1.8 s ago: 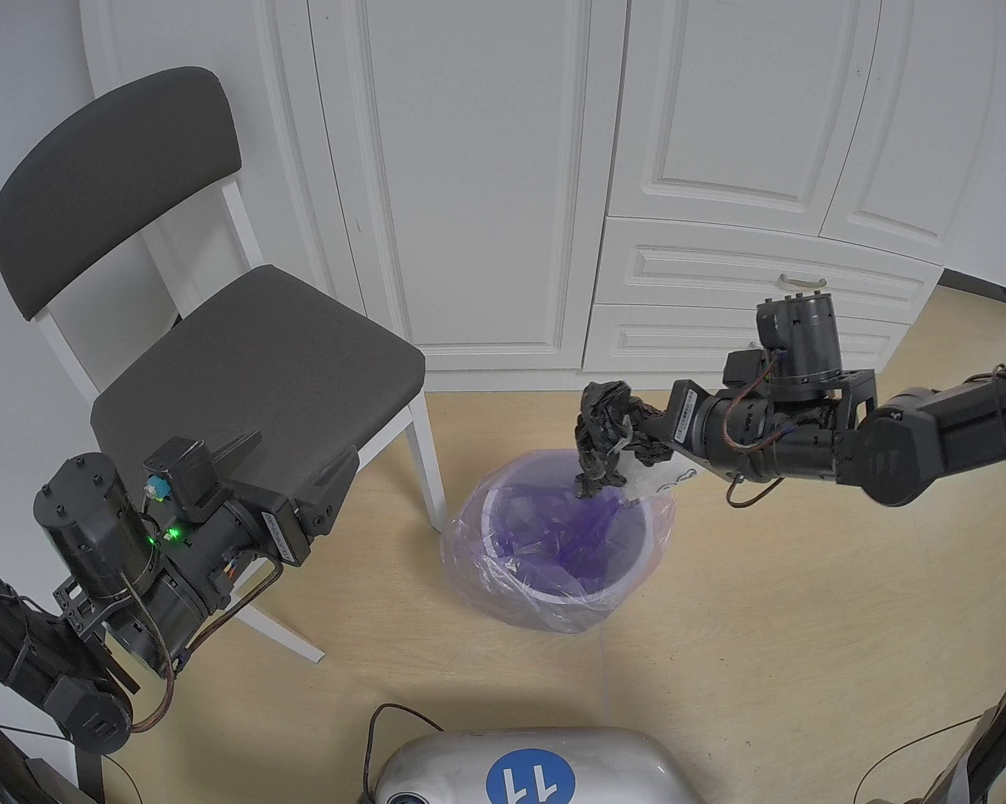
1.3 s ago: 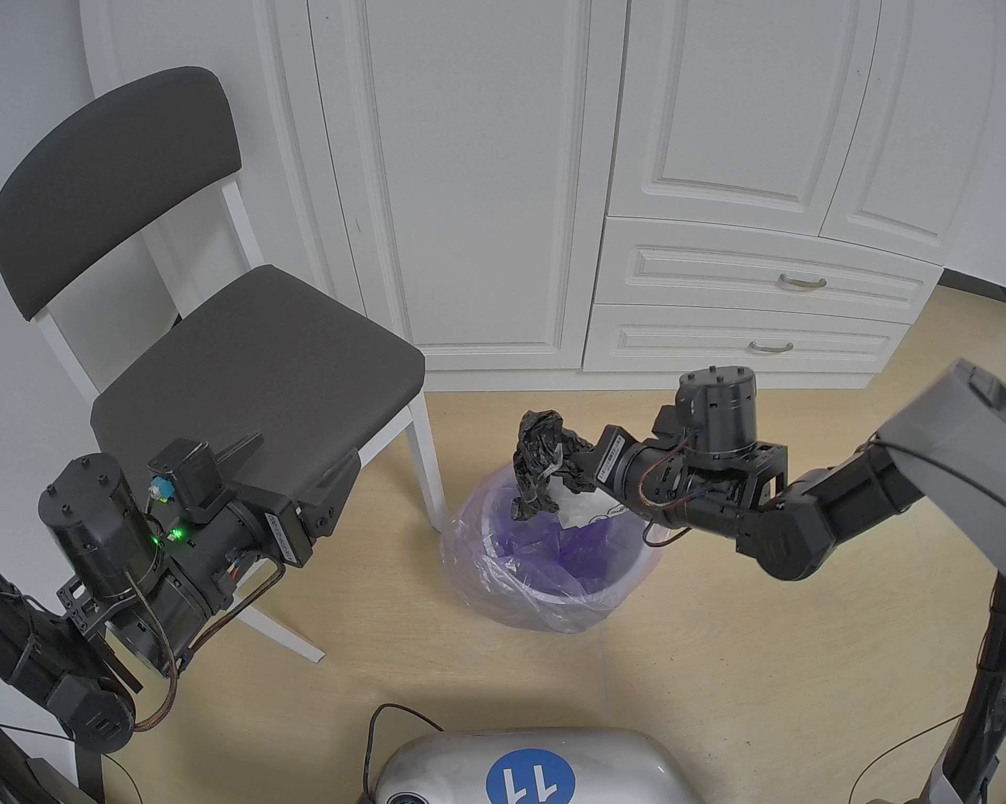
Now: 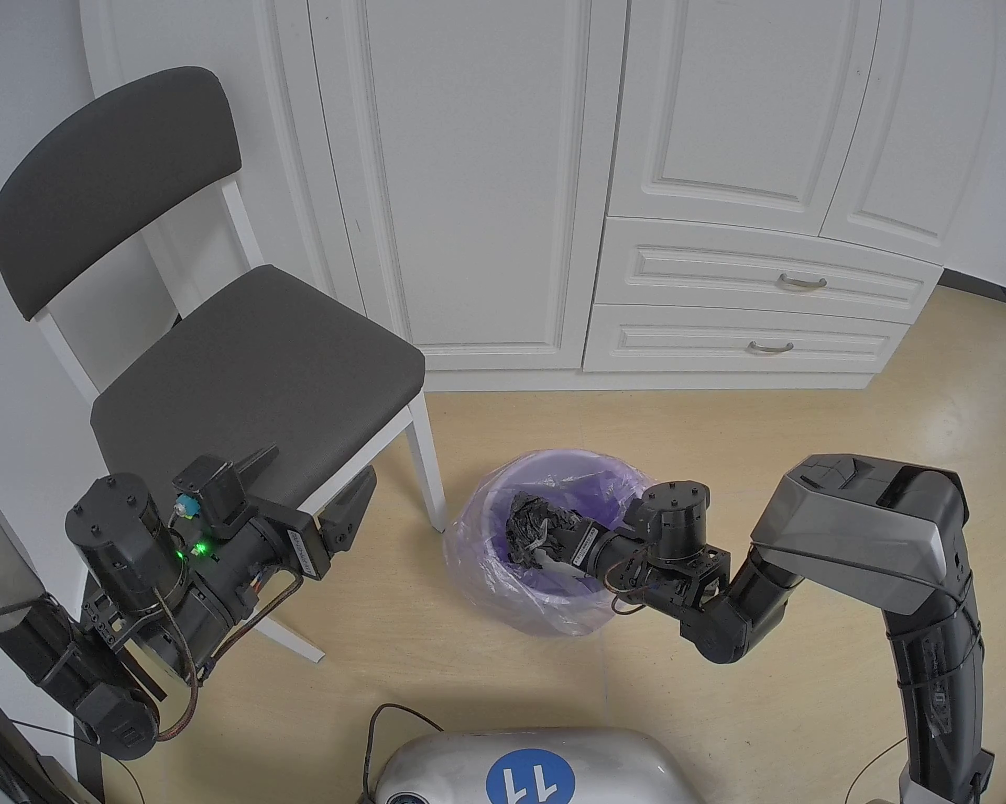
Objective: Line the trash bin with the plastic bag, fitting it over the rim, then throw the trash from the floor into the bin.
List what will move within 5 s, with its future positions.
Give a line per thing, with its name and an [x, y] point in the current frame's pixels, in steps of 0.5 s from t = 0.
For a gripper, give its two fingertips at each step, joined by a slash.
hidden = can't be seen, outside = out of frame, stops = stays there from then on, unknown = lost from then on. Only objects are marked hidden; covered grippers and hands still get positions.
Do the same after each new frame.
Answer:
crumpled black plastic trash: [536, 529] [528, 531] [524, 507] [520, 484] [524, 504] [523, 525] [526, 508] [538, 514] [542, 524] hidden hidden
white paper scrap: [558, 559] [547, 557] [545, 539] [544, 521] [560, 520] [566, 533] [554, 538] [563, 542] [566, 550] hidden hidden
translucent purple plastic bag: [553, 542] [552, 540] [549, 535] [545, 529] [551, 531] [557, 538] [554, 533] [557, 534] [562, 533] [572, 528] [573, 529]
robot's left gripper: [278, 454]/[370, 477] [279, 450]/[372, 473] [274, 446]/[365, 467] [257, 437]/[345, 452] [260, 445]/[348, 461] [264, 450]/[352, 467] [268, 454]/[356, 472] [272, 459]/[360, 478] [278, 465]/[365, 484] [282, 469]/[369, 489] [291, 478]/[379, 500]
robot's right gripper: [556, 535]/[558, 536] [548, 539]/[550, 540] [544, 535]/[546, 536] [540, 491]/[543, 492] [547, 498]/[549, 499] [522, 568]/[525, 569] [536, 515]/[538, 516] [553, 519]/[555, 520] [553, 531]/[556, 532] [529, 523]/[578, 541] [519, 523]/[570, 539]

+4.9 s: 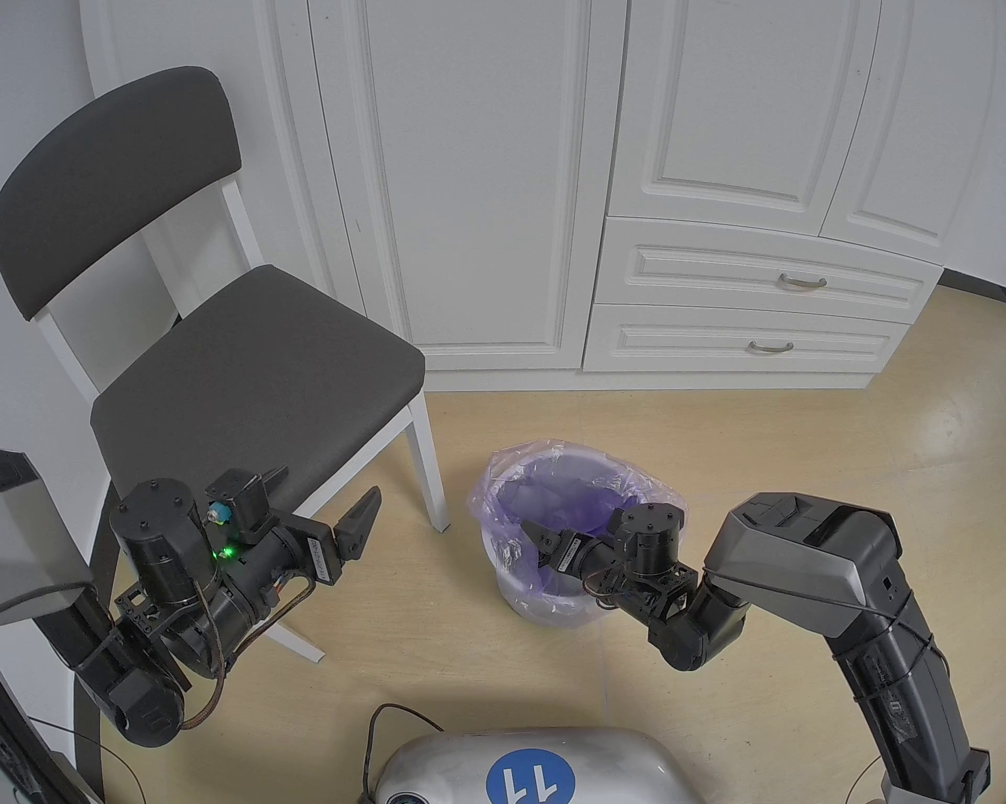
robot's left gripper: [287, 475]/[375, 496] [296, 482]/[384, 505] [301, 487]/[389, 511] [302, 487]/[390, 511] [302, 488]/[389, 510] [300, 482]/[387, 503] [299, 477]/[385, 498] [296, 476]/[383, 496] [290, 466]/[378, 486] [291, 468]/[380, 488] [242, 453]/[332, 468]
robot's right gripper: [525, 524]/[576, 541] [485, 543]/[543, 549] [500, 556]/[504, 556] [462, 598]/[465, 598] [464, 606]/[468, 605] [450, 591]/[453, 591] [442, 612]/[449, 611] [400, 616]/[468, 605] [425, 622]/[499, 607] [515, 558]/[594, 551] [703, 470]/[774, 473]

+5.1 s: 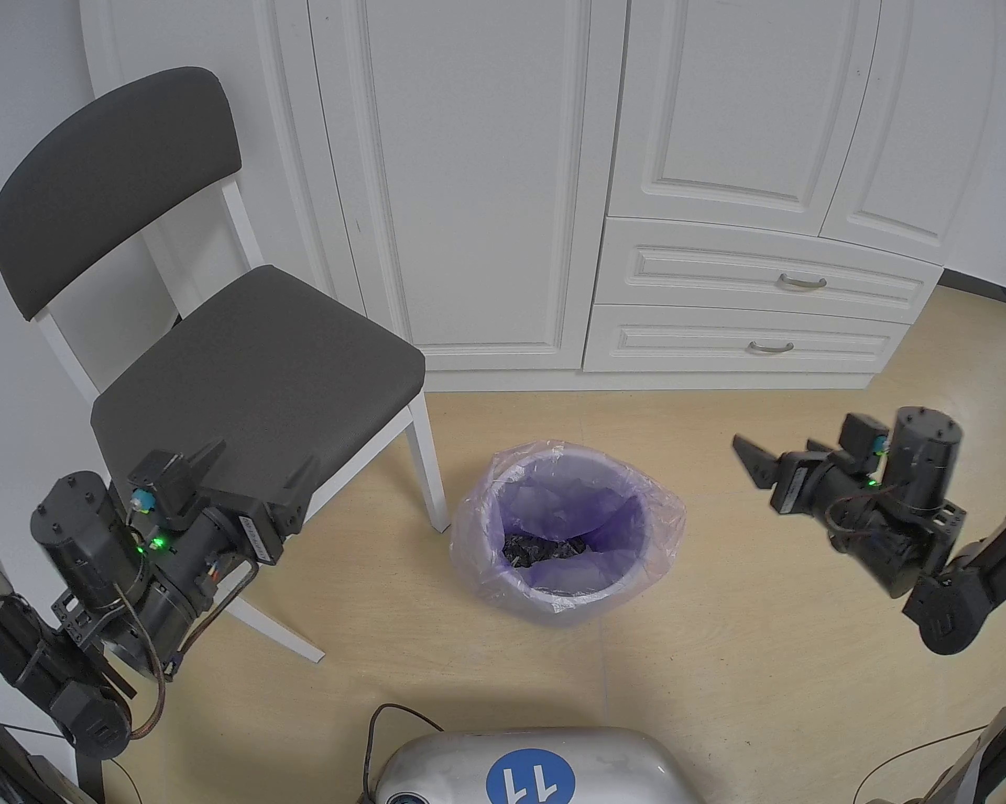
robot's left gripper: [225, 448]/[315, 461] [102, 378]/[189, 379] [18, 355]/[99, 355] outside outside outside outside [15, 647]/[83, 686] [46, 677]/[119, 715] stops
robot's right gripper: [739, 439]/[808, 444] [898, 354]/[958, 370] [979, 350]/outside outside outside outside outside outside [996, 625]/outside [956, 664]/outside [950, 670]/[1002, 637]

